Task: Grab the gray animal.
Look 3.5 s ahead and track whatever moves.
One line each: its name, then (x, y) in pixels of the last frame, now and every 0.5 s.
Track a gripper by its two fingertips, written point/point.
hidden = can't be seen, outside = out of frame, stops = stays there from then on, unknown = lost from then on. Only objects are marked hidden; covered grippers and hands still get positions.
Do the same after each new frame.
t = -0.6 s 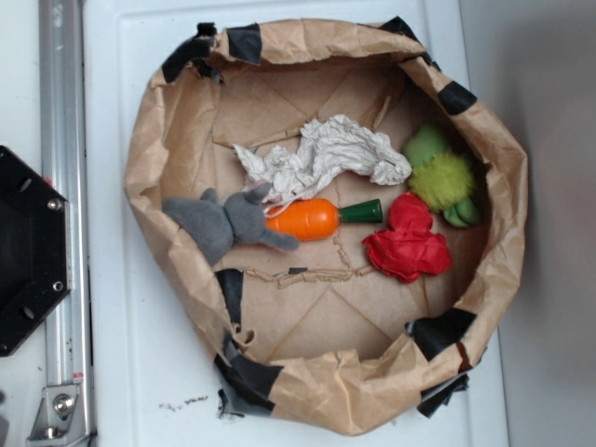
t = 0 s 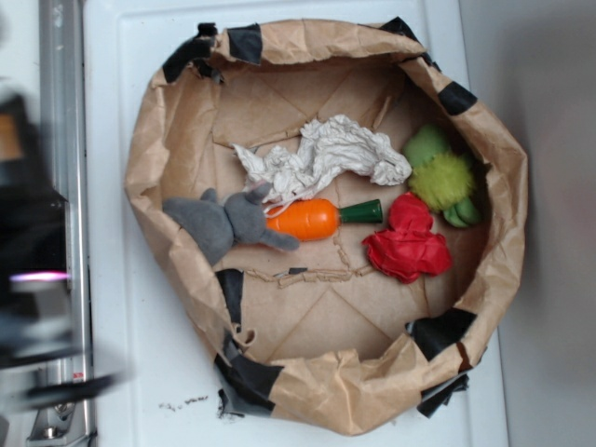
gray plush rabbit: (226, 222) (223, 217) (220, 212) (233, 203) (256, 189) (275, 177) (275, 166) (261, 169)
robot's right gripper: (26, 179)/(44, 330) (281, 156)/(307, 255) (221, 174)/(228, 257) (244, 193)/(248, 255) (288, 184)/(293, 263) (293, 147)/(305, 252) (302, 137)/(313, 243) (283, 136)/(294, 244)

